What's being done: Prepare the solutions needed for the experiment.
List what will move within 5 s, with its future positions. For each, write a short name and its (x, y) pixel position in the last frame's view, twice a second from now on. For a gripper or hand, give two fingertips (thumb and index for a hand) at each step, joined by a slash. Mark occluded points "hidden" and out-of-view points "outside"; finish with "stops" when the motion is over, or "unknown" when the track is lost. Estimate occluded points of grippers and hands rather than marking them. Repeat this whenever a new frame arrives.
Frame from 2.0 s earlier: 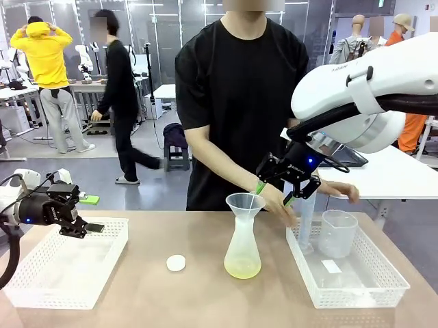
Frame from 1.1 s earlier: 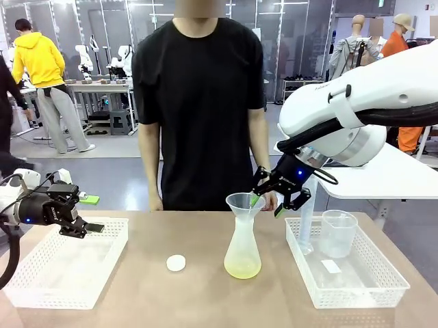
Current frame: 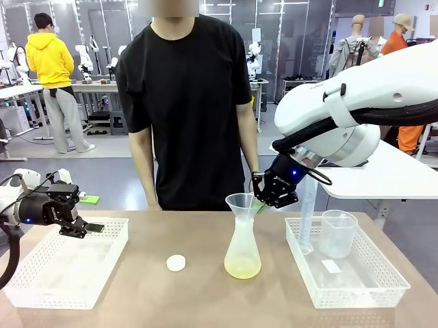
clear plastic funnel: (244, 210) (243, 206) (242, 189) (248, 181) (254, 174) (307, 193) (360, 213) (360, 229) (348, 244) (345, 256) (342, 268)
conical flask with yellow liquid: (243, 249) (243, 249) (243, 249) (243, 249) (243, 249) (243, 249) (243, 249) (243, 249) (241, 247) (234, 235) (227, 223)
hand on the left: (162, 213)/(158, 221) (169, 212)/(165, 219) (171, 211)/(167, 218) (172, 211)/(168, 218) (173, 211)/(168, 218) (173, 211)/(168, 218) (173, 211)/(168, 218) (170, 210)/(165, 217) (168, 209)/(163, 215) (171, 208)/(165, 213) (175, 207)/(168, 211)
hand on the right: (250, 193)/(255, 199) (257, 204)/(261, 210) (256, 208)/(262, 210) (257, 208)/(263, 210) (258, 208)/(264, 210) (253, 202)/(258, 207) (249, 197)/(252, 203) (242, 209)/(251, 220) (236, 220)/(249, 235) (233, 205)/(238, 222) (231, 190)/(228, 209)
robot's right gripper: (257, 211)/(255, 211) (255, 207)/(254, 207) (253, 187)/(252, 186) (257, 170)/(256, 170) (267, 172)/(266, 171) (321, 179)/(320, 178) (381, 208)/(379, 207) (375, 226)/(373, 226) (359, 242)/(352, 240) (360, 251)/(341, 243) (362, 251)/(342, 243)

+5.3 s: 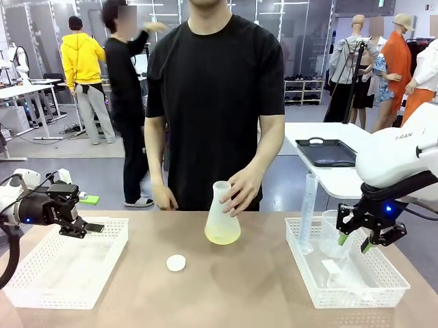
conical flask with yellow liquid: (222, 215) (223, 204) (229, 201) (214, 197) (207, 193) (213, 192) (217, 194) (218, 194) (217, 193) (216, 193) (213, 224)
white screw cap: (176, 262) (176, 262) (203, 188) (205, 174) (207, 165) (211, 164) (214, 166) (215, 166) (215, 167) (214, 167) (213, 194)
hand on the left: (177, 206)/(170, 210) (182, 246)/(176, 258) (207, 177)/(205, 201) (208, 168)/(206, 181) (208, 160)/(210, 162) (206, 156)/(215, 151) (205, 157)/(211, 158) (210, 159)/(218, 159) (216, 162)/(219, 164) (220, 162)/(212, 171) (218, 188)/(211, 200)
hand on the right: (229, 181)/(221, 202) (228, 172)/(223, 189) (231, 171)/(227, 184) (219, 169)/(210, 180) (214, 167)/(203, 177) (218, 165)/(209, 175) (223, 166)/(213, 176) (224, 166)/(214, 177) (223, 165)/(214, 176) (224, 164)/(214, 176) (243, 180)/(240, 188)
robot's right gripper: (362, 251)/(342, 243) (362, 251)/(342, 243) (345, 233)/(326, 224) (322, 209)/(309, 194) (307, 195)/(301, 175) (304, 200)/(300, 177) (304, 204)/(302, 173) stops

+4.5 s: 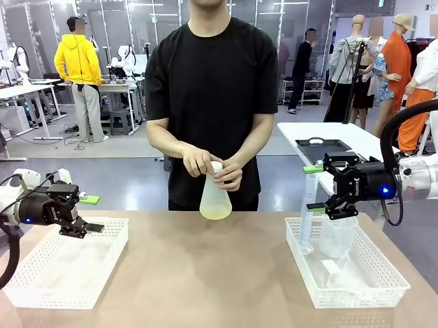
conical flask with yellow liquid: (216, 193) (213, 224) (210, 250) (209, 255) stops
white screw cap: (214, 167) (213, 194) (211, 220) (210, 225) stops
hand on the left: (220, 162)/(212, 171) (218, 188)/(211, 200) (216, 212)/(210, 227) (208, 208)/(202, 219) (186, 205)/(179, 209) (171, 211)/(166, 217) (169, 213)/(164, 220) (177, 212)/(172, 220) (175, 211)/(170, 218) (170, 208)/(166, 215) (277, 224)/(281, 239)
hand on the right: (224, 164)/(214, 176) (243, 180)/(240, 188) (259, 193)/(262, 198) (257, 196)/(260, 201) (250, 197)/(252, 202) (248, 195)/(251, 199) (251, 195)/(253, 200) (257, 204)/(261, 208) (261, 210)/(266, 214) (276, 198)/(286, 206) (297, 201)/(306, 212)
robot's left gripper: (98, 203)/(103, 228) (98, 203)/(103, 228) (98, 203)/(103, 228) (98, 203)/(103, 228) (98, 203)/(103, 228) (98, 203)/(103, 228) (104, 202)/(109, 226) (143, 208)/(143, 220) (157, 240)/(160, 234) (157, 244)/(160, 237) (165, 239)/(168, 226)

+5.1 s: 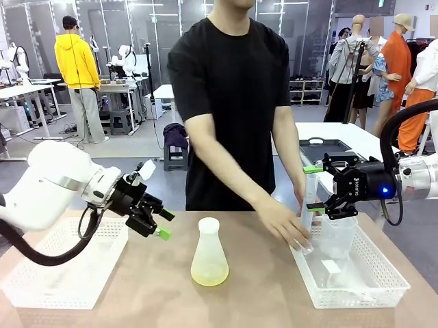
clear plastic funnel: (340, 275) (332, 243) (324, 212) (313, 180) (297, 149) (292, 137) (300, 138) (314, 142) (328, 147) (332, 150) (332, 150)
white perforated basket: (346, 264) (332, 236) (319, 209) (305, 180) (289, 150) (283, 136) (292, 136) (308, 141) (324, 145) (330, 148) (329, 148)
clear graduated cylinder: (307, 215) (298, 196) (288, 177) (278, 156) (269, 131) (267, 119) (275, 119) (292, 123) (308, 127) (315, 128) (315, 128)
clear plastic beaker: (337, 234) (326, 212) (314, 191) (302, 167) (287, 140) (283, 127) (291, 127) (307, 133) (324, 138) (330, 140) (330, 140)
hand on the left: (305, 228)/(310, 245) (301, 216)/(305, 230) (298, 204)/(300, 215) (296, 188)/(295, 195) (295, 154)/(293, 161) (295, 138)/(292, 143) (301, 137)/(299, 142) (317, 140)/(314, 146) (332, 144)/(330, 150) (307, 171)/(304, 176) (265, 188)/(261, 194)
hand on the right: (302, 202)/(309, 214) (296, 188)/(303, 198) (290, 173)/(298, 182) (283, 156)/(290, 163) (273, 131)/(278, 137) (266, 123)/(274, 124) (275, 122)/(282, 124) (291, 126)/(298, 129) (306, 130)/(314, 135) outside outside
robot's left gripper: (169, 237)/(173, 220) (178, 250)/(188, 225) (178, 254)/(190, 229) (189, 252)/(198, 227) (192, 252)/(201, 227) (197, 252)/(206, 229) (205, 251)/(214, 228) (216, 252)/(224, 229) (226, 247)/(230, 231) (230, 242)/(232, 237) (231, 242)/(233, 235)

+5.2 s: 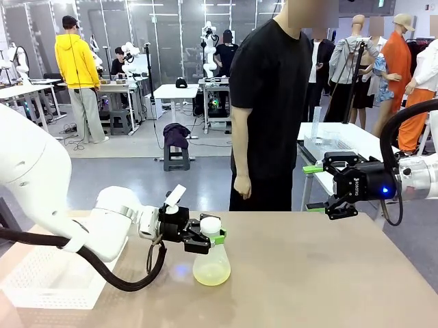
conical flask with yellow liquid: (211, 254) (205, 243) (171, 224) (115, 212) (68, 215) (56, 225) (63, 234) (69, 244) (76, 250) stops
white screw cap: (210, 224) (205, 212) (170, 192) (111, 180) (60, 184) (46, 194) (54, 204) (61, 214) (69, 221) (71, 224) (71, 224)
hand on the left: (250, 192)/(246, 199) (246, 190)/(242, 196) (233, 183)/(230, 188) outside outside outside outside (327, 160)/(328, 166) stops
robot's left gripper: (232, 242)/(234, 235) (228, 230)/(231, 224) (196, 209)/(199, 203) (133, 195)/(137, 189) (76, 196)/(81, 190) (68, 212)/(73, 206) (75, 223)/(80, 217) (81, 230)/(85, 224) (86, 235)/(92, 228) (80, 242)/(93, 225) (70, 247)/(87, 226)

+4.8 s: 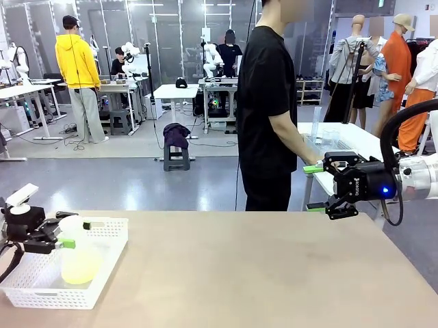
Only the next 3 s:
robot's left gripper: (73, 246)/(90, 226) (68, 248)/(86, 227) (68, 248)/(86, 227) (66, 247)/(83, 226) (26, 243)/(49, 225) (14, 215)/(38, 213) (14, 189)/(32, 206)

